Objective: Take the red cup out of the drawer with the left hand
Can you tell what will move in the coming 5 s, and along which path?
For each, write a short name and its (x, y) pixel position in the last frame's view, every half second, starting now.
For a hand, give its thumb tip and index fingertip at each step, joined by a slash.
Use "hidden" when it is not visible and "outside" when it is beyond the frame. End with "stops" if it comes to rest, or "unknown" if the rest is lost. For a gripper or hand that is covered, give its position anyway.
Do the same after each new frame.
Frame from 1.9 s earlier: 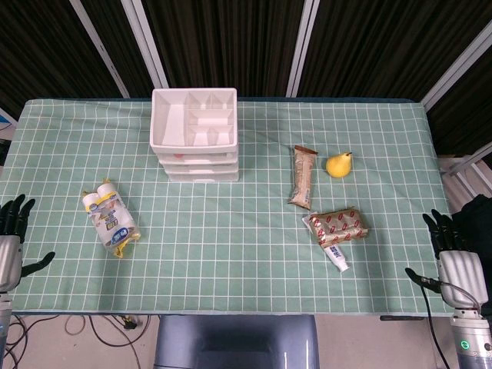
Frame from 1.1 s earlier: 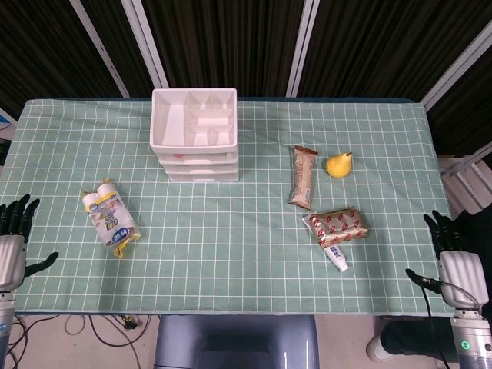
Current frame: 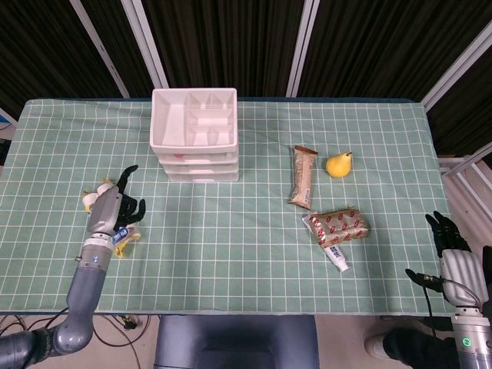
clear plastic drawer: (196, 136) (196, 136) (196, 136) (196, 136) (196, 136) (196, 136) (197, 137) (197, 140) (198, 145) stops
left hand: (143, 201)/(138, 166) (176, 194)/(172, 165) (195, 188)/(193, 164) (203, 185)/(202, 162) (208, 182)/(205, 160) (211, 180)/(209, 160) (212, 180)/(211, 161) (212, 183)/(212, 164) (209, 188)/(210, 169) (204, 193)/(207, 173) (201, 194)/(208, 173)

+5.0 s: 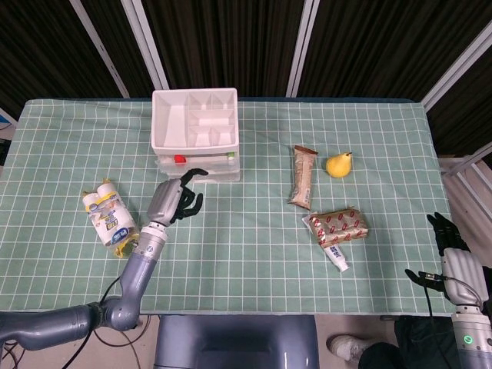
small red cup: (180, 158) (180, 158) (181, 159) (181, 169) (183, 182) (182, 188) stops
clear plastic drawer: (198, 148) (198, 148) (198, 148) (198, 155) (200, 166) (200, 171) stops
left hand: (201, 194)/(208, 173) (186, 178)/(192, 158) (178, 178)/(182, 161) (178, 182)/(182, 172) (180, 193)/(185, 184) (183, 203)/(185, 185) (181, 195)/(183, 174) (179, 183)/(189, 162) (186, 181)/(208, 163) (185, 188)/(203, 175) (184, 190)/(201, 179)

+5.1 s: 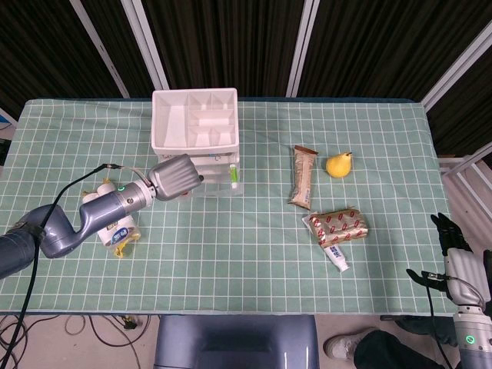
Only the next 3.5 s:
left hand: (184, 190)/(201, 179) (182, 192)/(201, 183) (181, 191)/(193, 185) (183, 188)/(197, 181) (192, 189)/(208, 183) (191, 218)/(207, 213) (187, 243)/(202, 239) (188, 251)/(202, 246)

